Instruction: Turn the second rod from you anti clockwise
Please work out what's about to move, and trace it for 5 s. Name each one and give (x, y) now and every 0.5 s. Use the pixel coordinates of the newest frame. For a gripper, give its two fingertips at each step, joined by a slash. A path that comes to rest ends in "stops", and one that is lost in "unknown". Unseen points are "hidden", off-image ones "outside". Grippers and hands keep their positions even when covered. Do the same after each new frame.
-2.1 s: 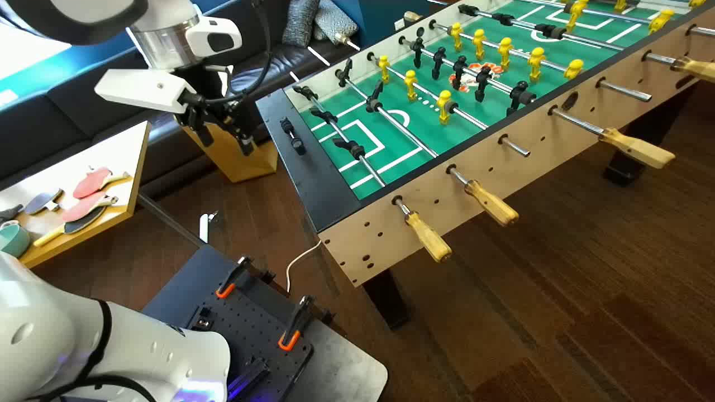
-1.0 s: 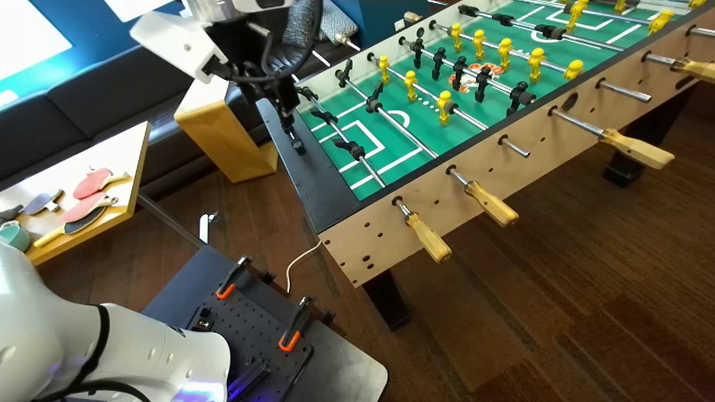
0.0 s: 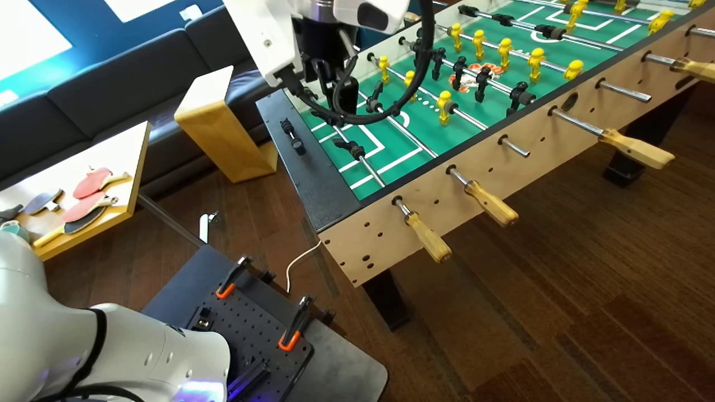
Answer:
gripper: (337, 121)/(313, 82) (363, 120)/(353, 68) (410, 138)/(421, 82) (414, 140)/(427, 85) (445, 127)/(479, 80) (464, 151)/(504, 117) (461, 152)/(501, 121) (455, 146)/(492, 132) (457, 149)/(492, 141) (481, 146)/(509, 156) (499, 164)/(512, 184)

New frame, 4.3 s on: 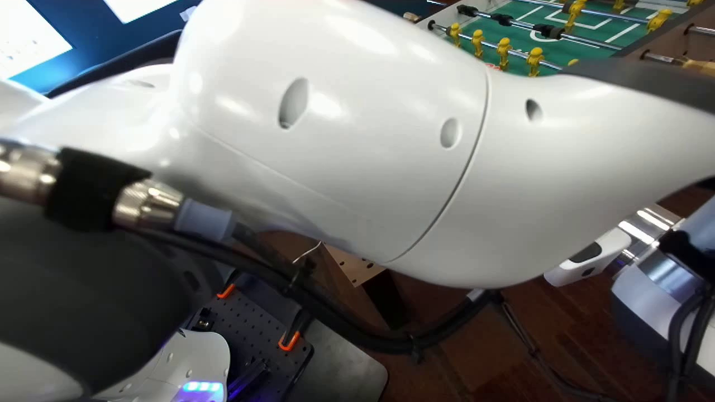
gripper: (470, 147)/(502, 149) (498, 158)/(513, 178) (498, 165)/(510, 186) (495, 184)/(506, 203) (512, 209)/(525, 230) (513, 211)/(526, 232) (510, 210)/(520, 230) (520, 209)/(528, 234) (513, 209)/(519, 234) (513, 201)/(516, 226) (511, 194)/(510, 219)

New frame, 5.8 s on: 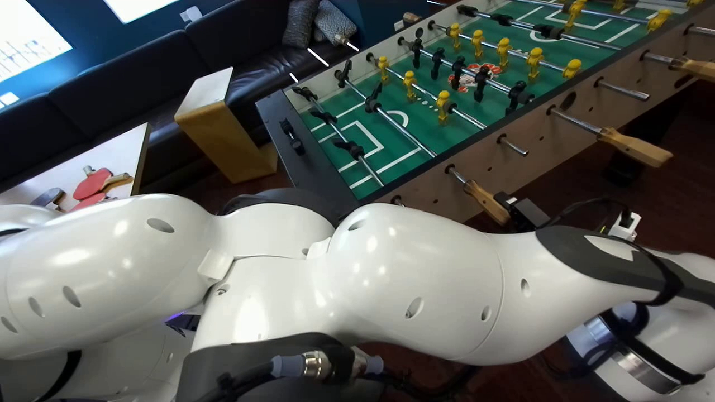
gripper: (497, 197)/(496, 222) (496, 195)/(495, 219) (488, 210)/(488, 219) (491, 204)/(490, 220) (501, 196)/(499, 221) (501, 194)/(499, 218) (499, 206)/(498, 217) (498, 207)/(499, 216) (495, 209)/(501, 215) stops

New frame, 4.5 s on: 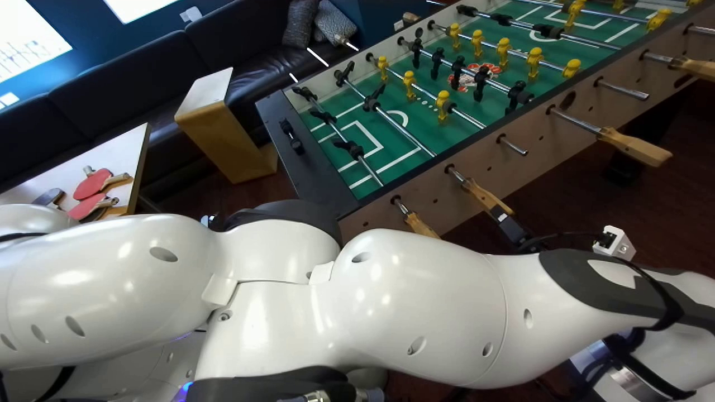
gripper: (494, 210)/(502, 214) (492, 211)/(503, 213) (490, 213)/(504, 210) (490, 214)/(505, 209) (491, 216)/(506, 207) (493, 219)/(508, 207) (494, 219)/(507, 207) (497, 220)/(506, 206) (498, 219)/(506, 206) (501, 219)/(504, 206) (511, 220)/(508, 207)

